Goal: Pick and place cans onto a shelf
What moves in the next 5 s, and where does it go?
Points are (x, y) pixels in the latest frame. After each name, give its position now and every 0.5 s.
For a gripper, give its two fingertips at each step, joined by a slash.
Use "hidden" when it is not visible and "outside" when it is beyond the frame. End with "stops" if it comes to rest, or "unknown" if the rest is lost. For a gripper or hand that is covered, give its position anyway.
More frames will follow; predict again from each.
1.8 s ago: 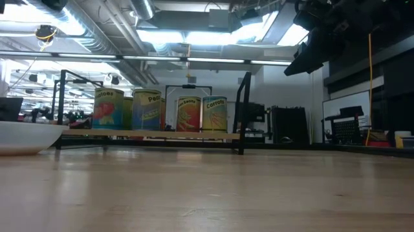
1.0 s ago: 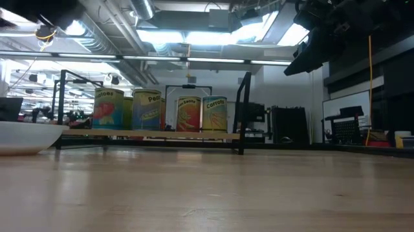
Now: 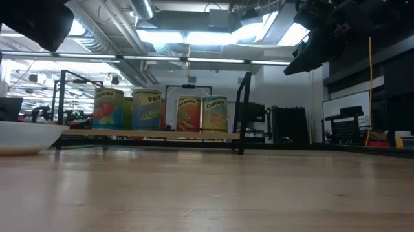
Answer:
light blue salmon can: hidden hidden hidden hidden (202, 108) (198, 112) (193, 118) (188, 123) stops
robot's left gripper: outside outside outside (71, 134)/(71, 134) (198, 100)/(198, 100) (191, 107)/(191, 107) (184, 114)/(184, 114) (184, 115)/(185, 116) (183, 115)/(185, 116) (184, 114)/(187, 113) (185, 67)/(187, 62)

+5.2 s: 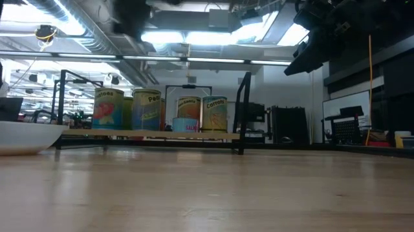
robot's left gripper: (147, 43)/(149, 36) outside outside outside outside outside outside outside outside outside outside

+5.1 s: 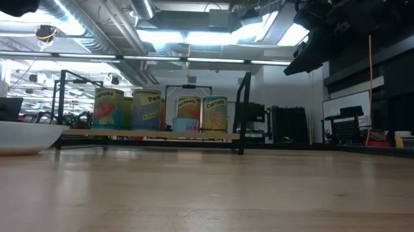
short orange can: hidden hidden hidden hidden (64, 148) (203, 140) (207, 126) (212, 112) (219, 110) (217, 122) (216, 125)
robot's left gripper: outside outside outside outside (63, 137)/(63, 138) (201, 136)/(201, 136) (220, 96)/(220, 96) (209, 104)/(209, 105) (216, 105)/(217, 105) (215, 117)/(215, 117) (213, 116)/(214, 118)

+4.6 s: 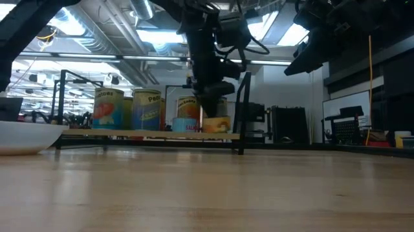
robot's left gripper: (214, 118)/(214, 118) (213, 116)/(214, 118) (220, 97)/(222, 98) (210, 14)/(211, 13) outside (133, 23)/(132, 21) (110, 42)/(109, 40) (106, 51)/(103, 49) stops
robot's right gripper: (287, 75)/(284, 78) (287, 75)/(285, 78) (287, 76)/(285, 78) (290, 80)/(287, 83) (289, 81)/(287, 83) (288, 80)/(286, 82) (288, 79)/(286, 81) (289, 78)/(286, 80) (315, 30)/(311, 34) (329, 44)/(324, 48) (335, 48)/(330, 52)

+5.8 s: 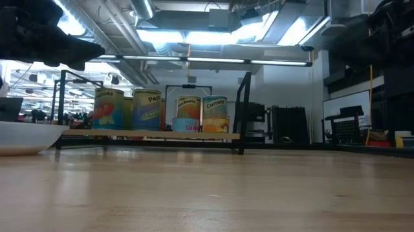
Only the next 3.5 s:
robot's right gripper: (334, 54)/(330, 58) (329, 62)/(325, 65) stops

